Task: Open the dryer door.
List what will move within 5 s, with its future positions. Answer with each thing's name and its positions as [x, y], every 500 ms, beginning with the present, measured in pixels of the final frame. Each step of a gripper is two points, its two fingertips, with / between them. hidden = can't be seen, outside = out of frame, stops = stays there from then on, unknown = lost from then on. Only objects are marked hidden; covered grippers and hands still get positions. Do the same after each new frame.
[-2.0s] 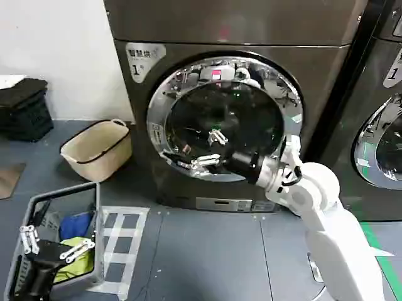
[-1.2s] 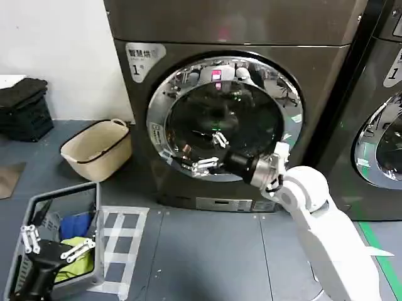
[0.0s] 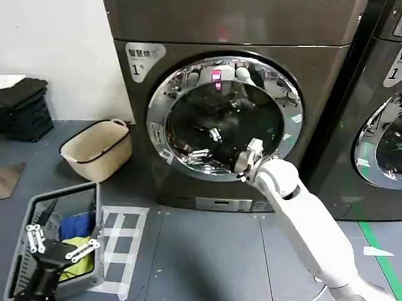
right gripper: [193, 127]/[173, 148] [189, 129]/[170, 147] [185, 129]/[165, 147] [182, 130]/[163, 149] [179, 132]/[161, 150] [175, 131]/[157, 149] [169, 130]/[152, 148] [165, 129]/[147, 147] [163, 129]/[146, 148] [162, 133]/[146, 153] [158, 146]/[143, 170]

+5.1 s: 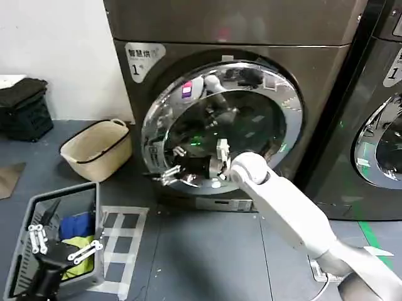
round chrome and glass dryer door: [222, 128] [222, 137] [225, 148] [231, 161] [236, 165] [240, 168] [247, 173] [263, 183] [277, 190] [292, 194] [314, 198]
left gripper: [61, 199]/[107, 214] [62, 199]/[107, 214] [63, 199]/[108, 213] [71, 194]/[116, 209] [112, 185]/[146, 213] [153, 176]/[176, 216] [190, 168]/[204, 216] [212, 164]/[224, 202] [235, 163]/[248, 203] [254, 164]/[266, 205] [273, 163]/[282, 203]
right gripper: [158, 149]/[143, 174] [160, 166]/[148, 197] [168, 182]/[157, 223] [183, 198]/[180, 258] [217, 201]/[211, 253] [250, 203]/[243, 249] [286, 206]/[277, 246] [342, 209]/[331, 247] [401, 207]/[389, 243] outside outside

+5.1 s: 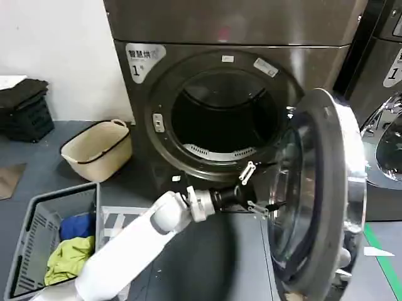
round chrome and glass dryer door: [318, 198] [346, 198] [362, 191] [374, 183] [374, 167] [372, 161] stops
left gripper: [276, 163]/[286, 203] [296, 168]/[308, 207] [311, 166]/[323, 203] [324, 163]/[336, 198] [326, 161]/[336, 195] [316, 168]/[328, 204] [277, 177]/[295, 210] [194, 194]/[221, 200] [120, 212]/[154, 197] [93, 239]/[128, 224] [75, 248]/[109, 230]

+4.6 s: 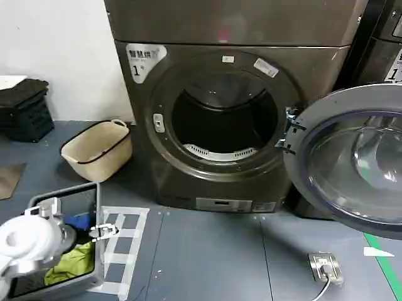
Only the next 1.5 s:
left gripper: [88, 245]/[123, 230] [72, 249]/[105, 230] [58, 247]/[89, 225] [51, 246]/[80, 224]

